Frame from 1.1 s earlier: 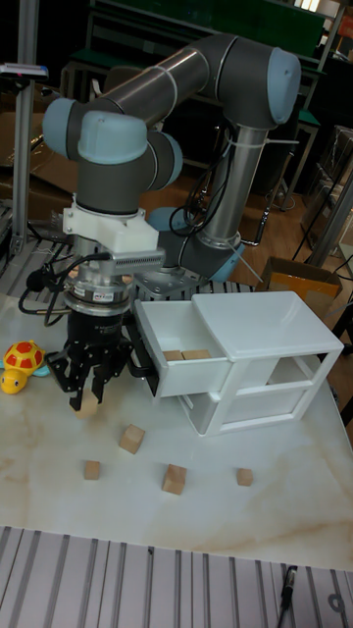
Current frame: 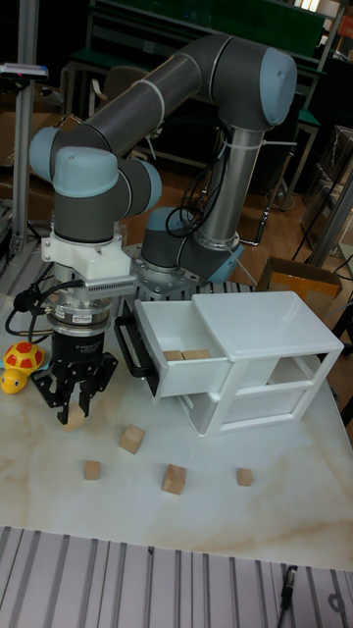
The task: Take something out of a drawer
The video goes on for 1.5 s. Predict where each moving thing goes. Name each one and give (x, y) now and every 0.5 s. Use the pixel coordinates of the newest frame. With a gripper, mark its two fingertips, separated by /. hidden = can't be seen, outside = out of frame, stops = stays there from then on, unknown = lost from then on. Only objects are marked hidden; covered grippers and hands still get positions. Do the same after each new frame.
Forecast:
wooden block: (73, 417) (67, 412) (60, 406) (56, 402)
black robot gripper: (63, 422)/(84, 414) (57, 416)/(79, 409) (50, 410)/(72, 403) (46, 406)/(68, 400)

